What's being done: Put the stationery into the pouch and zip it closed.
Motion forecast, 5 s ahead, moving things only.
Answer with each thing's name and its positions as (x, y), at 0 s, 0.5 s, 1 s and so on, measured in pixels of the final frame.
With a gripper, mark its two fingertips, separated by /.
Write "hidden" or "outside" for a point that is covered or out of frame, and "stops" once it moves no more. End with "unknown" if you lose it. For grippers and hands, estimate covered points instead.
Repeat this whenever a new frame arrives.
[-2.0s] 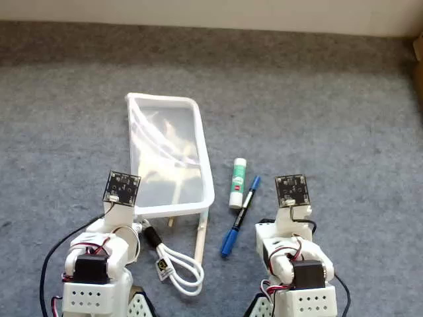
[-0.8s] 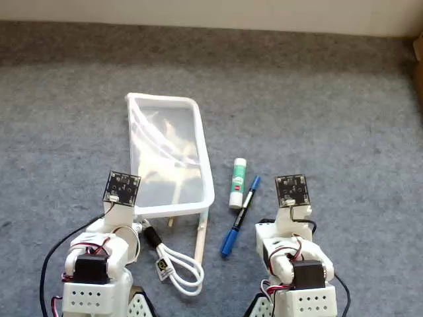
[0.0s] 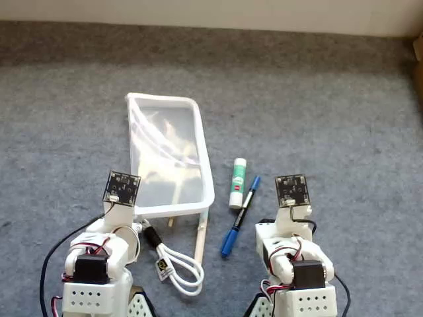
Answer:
left gripper: (118, 228)/(123, 229) (118, 228)/(123, 229) (118, 228)/(123, 229) (118, 228)/(123, 229) (114, 228)/(119, 228) (97, 226)/(102, 226) (83, 227)/(88, 226) (79, 227)/(85, 226) (76, 226)/(85, 220) (72, 225)/(87, 210) (69, 223)/(89, 201)
right gripper: (274, 228)/(279, 228) (274, 228)/(279, 228) (274, 228)/(279, 228) (274, 228)/(279, 228) (274, 228)/(279, 228) (272, 226)/(278, 225) (262, 214)/(268, 212) (229, 210)/(235, 206) (199, 218)/(208, 210) (171, 234)/(185, 220) (149, 246)/(166, 229)

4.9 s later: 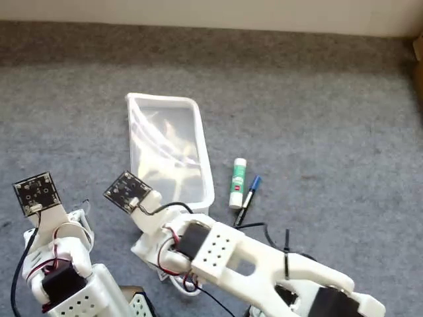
clear zipper pouch with white cord: (169, 156) (169, 156) (169, 156) (169, 154) (170, 148) (174, 144) (177, 140) (181, 137) (180, 136) (180, 133) (180, 131)
left gripper: (69, 223)/(89, 201) (69, 223)/(90, 201) (70, 222)/(91, 201) (74, 221)/(98, 200) (85, 218)/(116, 197) (93, 216)/(128, 194) (102, 214)/(139, 191) (112, 213)/(152, 191) (118, 211)/(158, 191) (115, 208)/(154, 186) (114, 207)/(152, 184)
right gripper: (149, 247)/(167, 228) (149, 244)/(163, 230) (148, 242)/(159, 231) (148, 232)/(157, 223) (149, 211)/(157, 203) (156, 206)/(164, 199) (163, 201)/(171, 194) (168, 197)/(176, 190) (168, 198)/(176, 191) stops

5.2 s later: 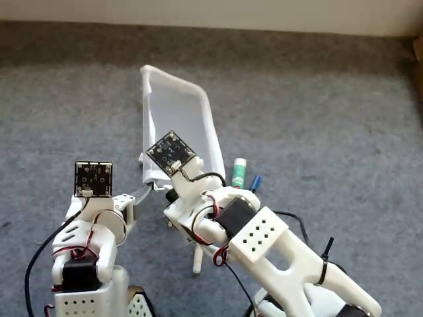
clear zipper pouch with white cord: (180, 130) (181, 136) (180, 134) (176, 137) (174, 141) (174, 141) (176, 142) (180, 143) (184, 143) (184, 148) (180, 154)
left gripper: (114, 207)/(152, 184) (114, 208)/(153, 185) (119, 208)/(151, 185) (121, 207)/(140, 191) (121, 205)/(128, 200) (119, 205)/(124, 203) (119, 205)/(126, 202) (117, 206)/(134, 195) (115, 206)/(143, 188) (115, 205)/(144, 184) (121, 206)/(139, 197)
right gripper: (170, 201)/(178, 194) (170, 209)/(178, 201) (172, 212)/(180, 205) (181, 208)/(189, 201) (195, 202)/(202, 195) (210, 199)/(217, 192) (222, 198)/(229, 191) (220, 195)/(227, 188) (217, 193)/(224, 185) (216, 197)/(224, 190) (213, 205)/(221, 198)

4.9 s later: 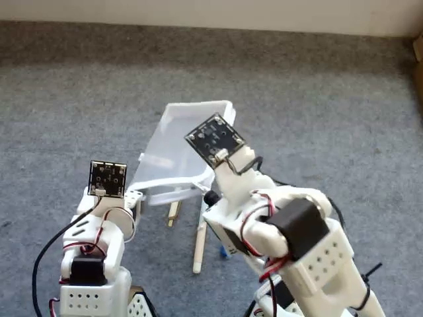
clear zipper pouch with white cord: (184, 153) (163, 159) (158, 168) (154, 168) (150, 163) (146, 157) (141, 156) stops
left gripper: (122, 205)/(143, 195) (118, 206)/(124, 205) (113, 208)/(118, 208) (107, 198)/(112, 198) (99, 180)/(104, 180) (91, 167)/(97, 167) (87, 163)/(93, 162) stops
right gripper: (211, 205)/(219, 198) (217, 203)/(228, 195) (233, 197)/(260, 186) (240, 192)/(271, 181) (242, 187)/(268, 180) (239, 185)/(264, 179) (231, 184)/(256, 178) (229, 185)/(254, 180) (229, 177)/(252, 174) (230, 174)/(250, 172) (231, 171)/(247, 170)

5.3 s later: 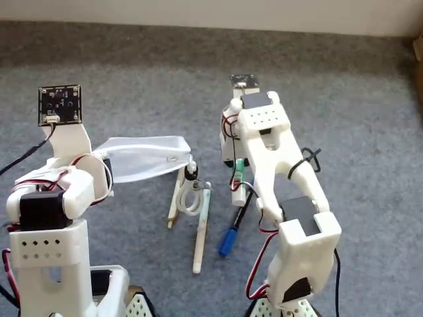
clear zipper pouch with white cord: (142, 157) (142, 155) (140, 145) (142, 128) (143, 119) (142, 118) (142, 118) (142, 119) stops
green and white glue stick: (239, 182) (241, 172) (243, 164) (243, 164) (239, 163) (233, 155) (205, 133) (161, 105) (141, 92) (141, 96) (144, 111)
left gripper: (89, 164)/(94, 162) (88, 163)/(94, 161) (85, 154)/(91, 152) (89, 134)/(94, 133) (90, 123)/(95, 121) stops
right gripper: (232, 170)/(246, 168) (234, 157)/(249, 156) (235, 149)/(251, 149) (235, 149)/(251, 149) (231, 146)/(247, 145) (225, 134)/(243, 132) (196, 112)/(216, 107) (151, 86)/(172, 77) (130, 76)/(151, 67) (129, 84)/(149, 76) (134, 104)/(153, 95)

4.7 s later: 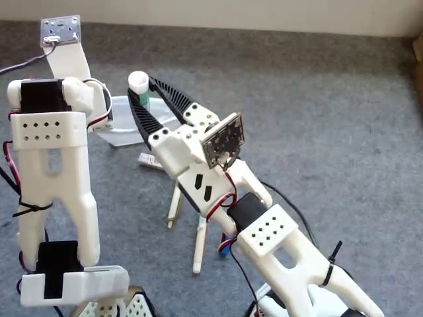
green and white glue stick: (141, 99) (146, 116) (149, 127) (145, 132) (141, 133) (142, 133) (136, 130) stops
right gripper: (129, 89)/(149, 81) (137, 110)/(155, 101) (145, 127)/(162, 117) (151, 135)/(167, 123) (156, 136)/(173, 124) (181, 140)/(198, 131) (220, 157)/(238, 154) (234, 181)/(253, 177) (241, 193)/(261, 191) (243, 195)/(261, 195) (244, 192)/(259, 193)

